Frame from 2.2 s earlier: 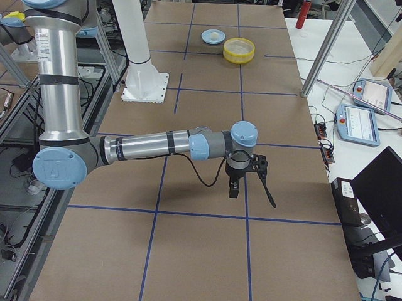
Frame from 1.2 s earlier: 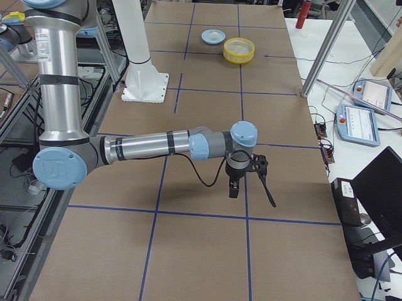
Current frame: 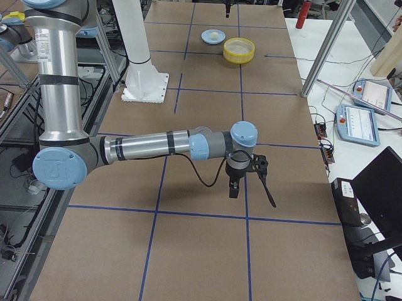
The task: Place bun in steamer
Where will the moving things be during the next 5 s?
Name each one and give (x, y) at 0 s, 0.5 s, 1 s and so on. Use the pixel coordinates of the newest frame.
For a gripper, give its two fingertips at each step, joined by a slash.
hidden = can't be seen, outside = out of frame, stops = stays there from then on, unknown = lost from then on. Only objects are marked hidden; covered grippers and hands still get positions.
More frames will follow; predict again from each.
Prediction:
left gripper: (227, 18)/(227, 15) (224, 24)/(224, 21) (221, 30)/(221, 27) (217, 36)/(217, 33) (215, 37)/(216, 34) (213, 39)/(214, 35) (213, 38)/(213, 35) (212, 38)/(213, 35) (212, 37)/(213, 34) (212, 35)/(213, 33) (215, 34)/(215, 31)

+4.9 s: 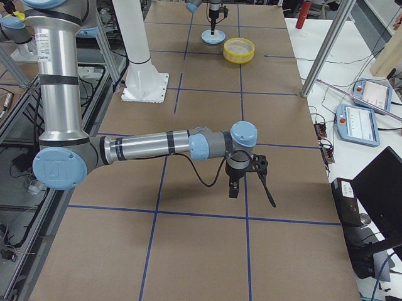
white bun: (214, 33) (224, 30) (233, 28) (241, 29) (241, 40) (239, 46) stops
left gripper: (212, 34)/(213, 32) (222, 32)/(223, 29) (232, 29)/(233, 26) (239, 30)/(240, 28) (239, 41)/(240, 39) (237, 47)/(239, 45) (236, 47)/(238, 44) (239, 37)/(240, 35) (242, 29)/(242, 27) outside outside

